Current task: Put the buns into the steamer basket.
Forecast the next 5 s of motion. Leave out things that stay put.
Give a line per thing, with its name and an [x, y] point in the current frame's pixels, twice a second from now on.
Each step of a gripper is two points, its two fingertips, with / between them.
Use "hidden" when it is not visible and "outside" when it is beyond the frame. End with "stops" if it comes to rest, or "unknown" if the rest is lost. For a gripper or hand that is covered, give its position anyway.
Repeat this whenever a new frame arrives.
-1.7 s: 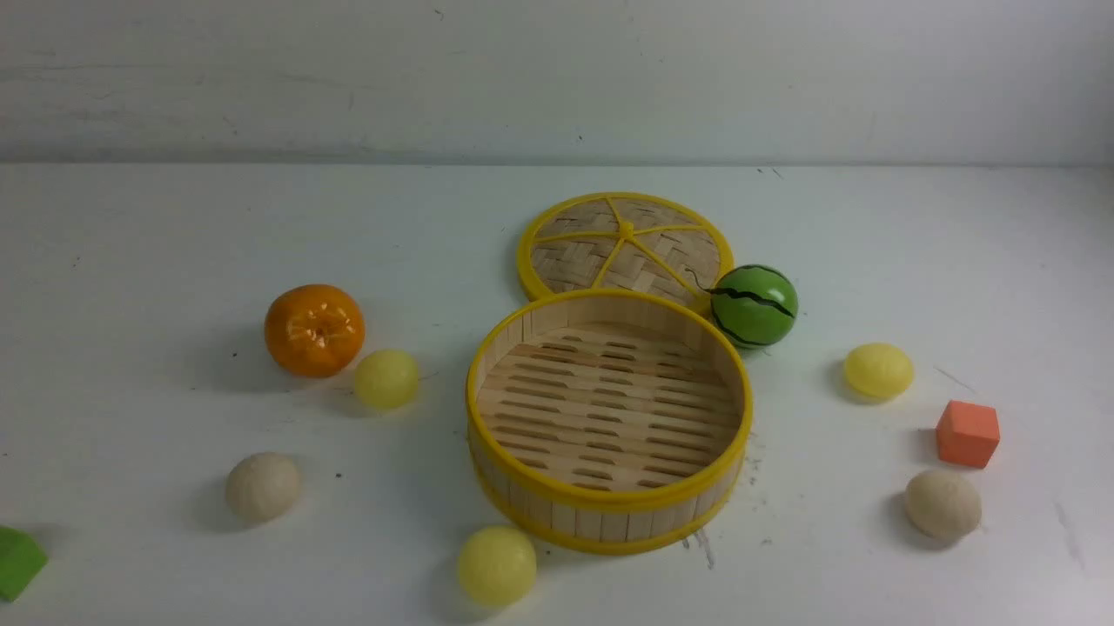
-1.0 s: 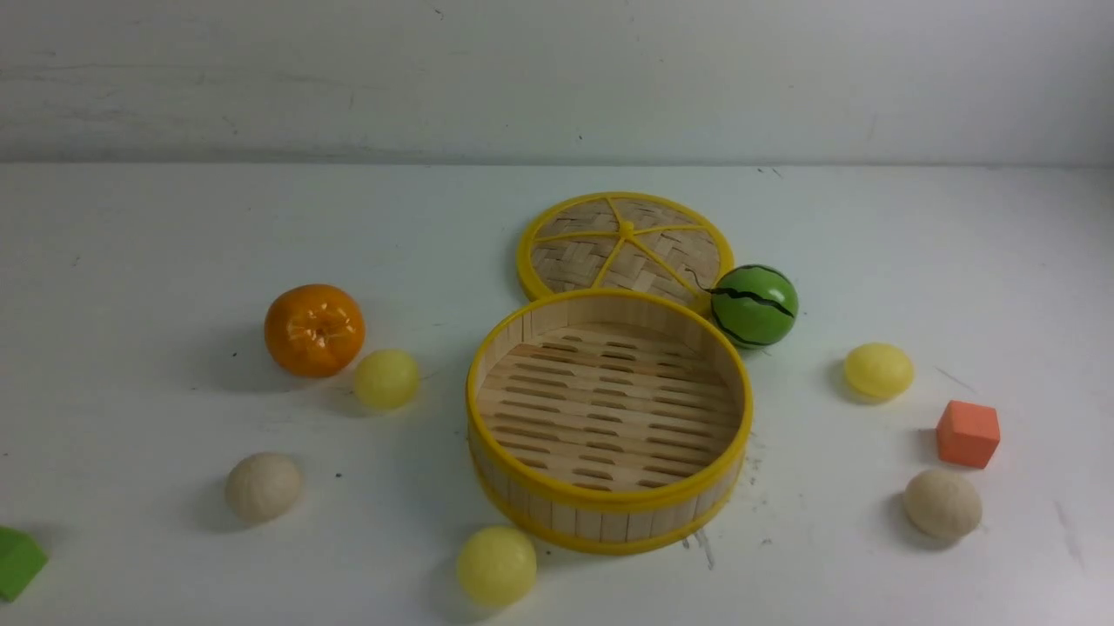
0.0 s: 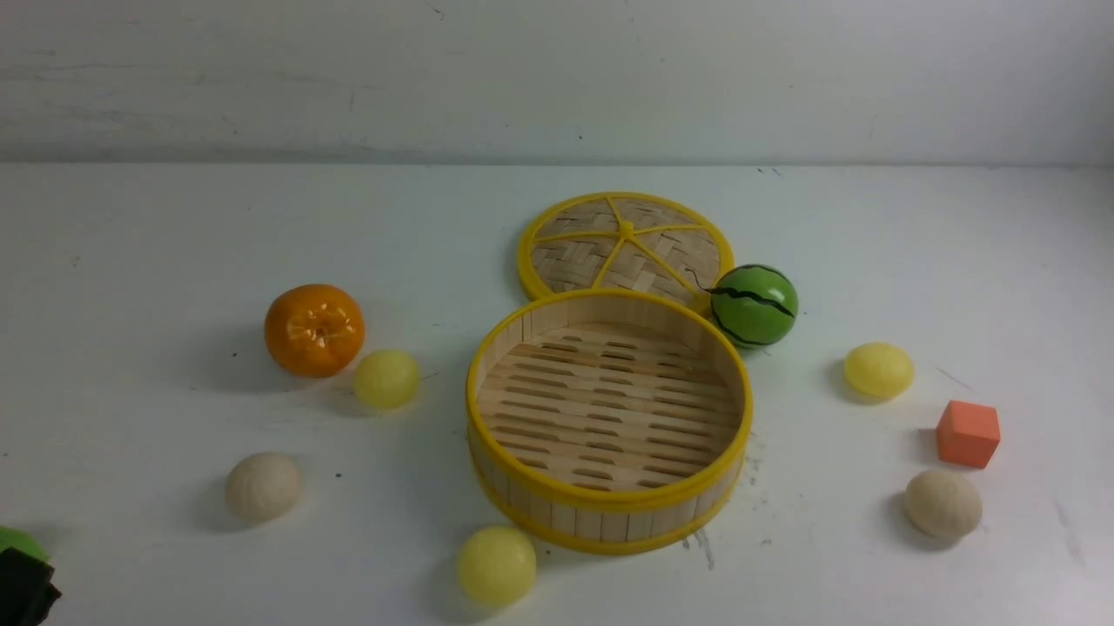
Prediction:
white bun: [263, 487] [263, 487] [263, 487] [263, 487] [263, 487] [296, 452] [413, 378] [522, 353] [520, 357] stops
robot's left gripper: [20, 591]/[27, 570] [157, 569]/[158, 569] [227, 540]/[227, 540] [247, 459]/[248, 459] [236, 458]/[272, 461] [266, 471]/[268, 471] [476, 329]/[476, 329] [524, 351]/[530, 353] [451, 239]/[498, 254] [351, 342]/[351, 342] [366, 361]/[394, 367]

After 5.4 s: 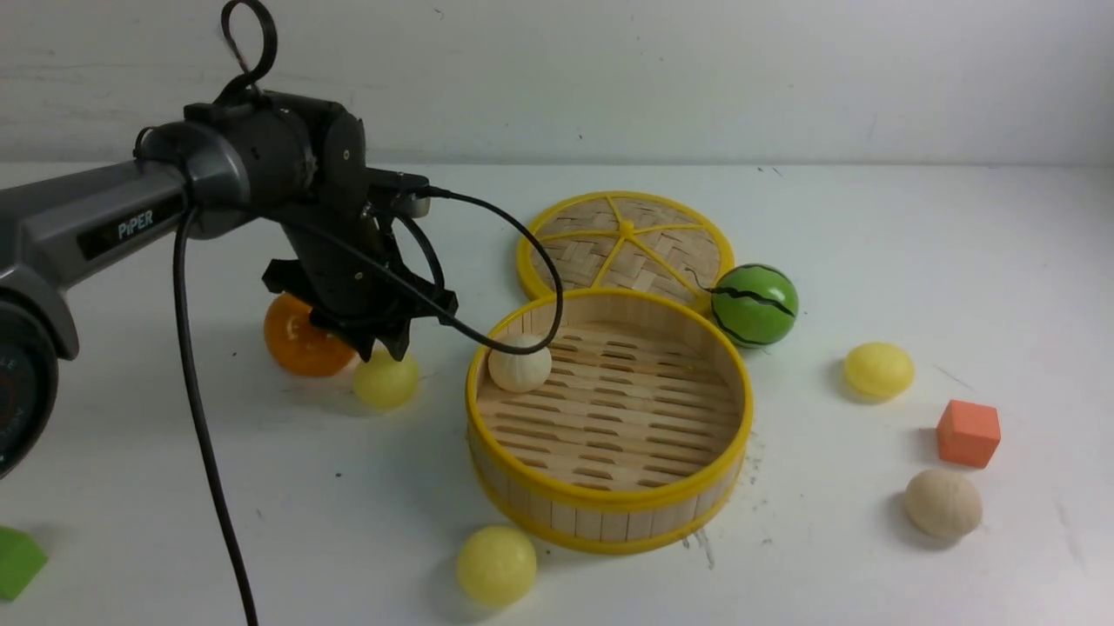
yellow bun: [386, 379] [386, 379] [449, 385] [511, 391] [559, 404] [556, 435] stops
yellow bun: [496, 567] [496, 567] [496, 567] [496, 567] [496, 567] [496, 567] [496, 567] [496, 567] [496, 559] [496, 522] [573, 456]
robot's left gripper: [373, 344]/[402, 350] [371, 344]/[400, 350] [375, 364]/[403, 370] [399, 336]/[399, 336] [573, 386]/[573, 386] [544, 374]/[586, 395] [462, 514]/[462, 514] [501, 544]/[522, 556] [495, 534]/[525, 553] [486, 551]/[487, 551] [624, 402]/[624, 402]

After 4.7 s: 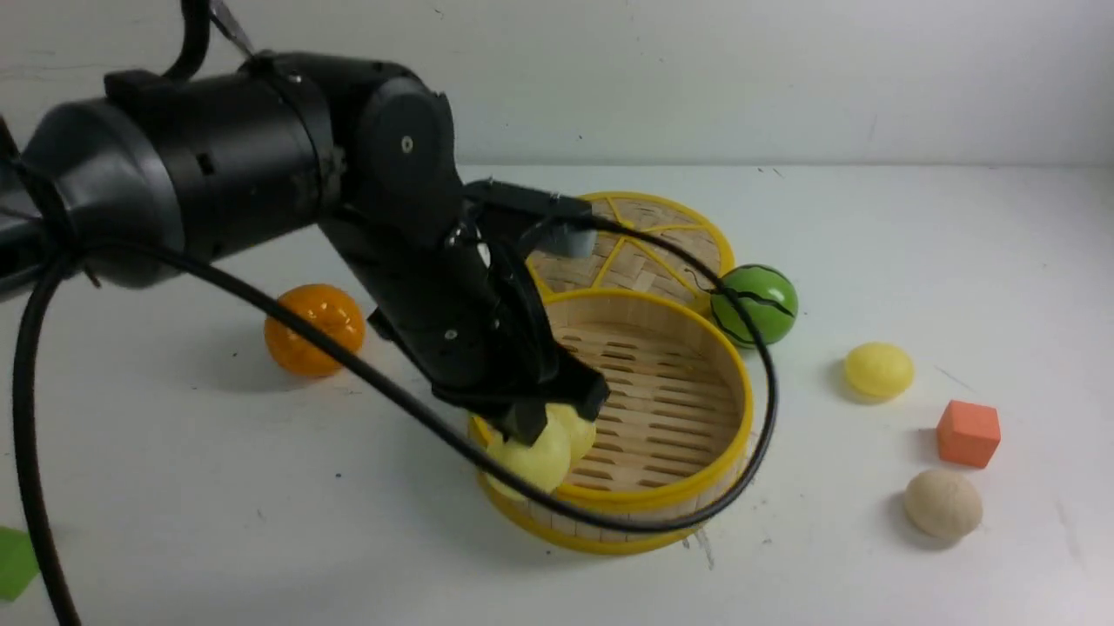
yellow bun: [527, 456] [604, 457] [651, 454] stops
robot's left gripper: [531, 431]/[531, 431] [647, 409]/[647, 409] [632, 419]/[680, 441] [531, 202]/[531, 202] [292, 511]/[292, 511] outside outside stops
robot's right gripper: outside outside outside outside outside outside [1103, 562]/outside [949, 487]/[987, 488] [923, 478]/[958, 480] [929, 476]/[964, 479] [923, 484]/[954, 488]

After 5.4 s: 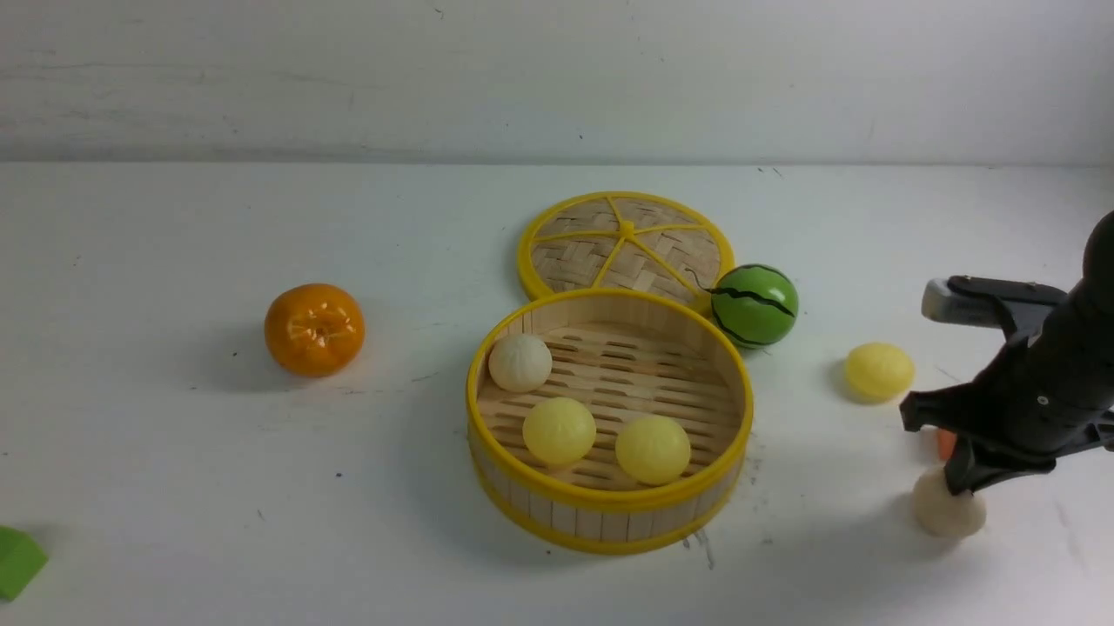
white bun: [949, 503] [718, 368] [653, 361] [644, 370] stops
yellow bun: [877, 370] [877, 370] [877, 370] [877, 370] [877, 370] [877, 370] [782, 344] [686, 318] [599, 332] [583, 349] [581, 351]
robot's right gripper: [948, 483]/[951, 484] [707, 316]/[711, 316] [645, 365]/[666, 365] [802, 262]/[859, 251] [868, 327]/[897, 331] [859, 348]/[889, 350] [868, 358]/[878, 359] [795, 282]/[797, 282] [587, 305]/[589, 305] [569, 329]/[601, 321] [775, 286]/[806, 280]

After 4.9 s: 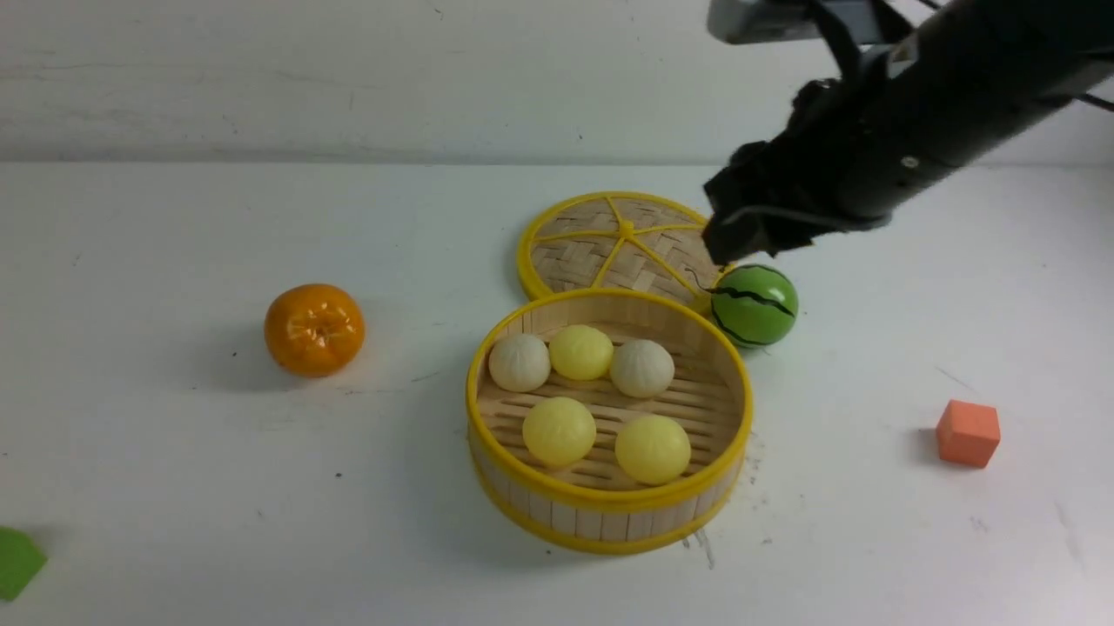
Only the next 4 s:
robot's right gripper: [722, 253]/[766, 243] [967, 440]/[967, 440] [1047, 529]/[1049, 528] outside outside stops

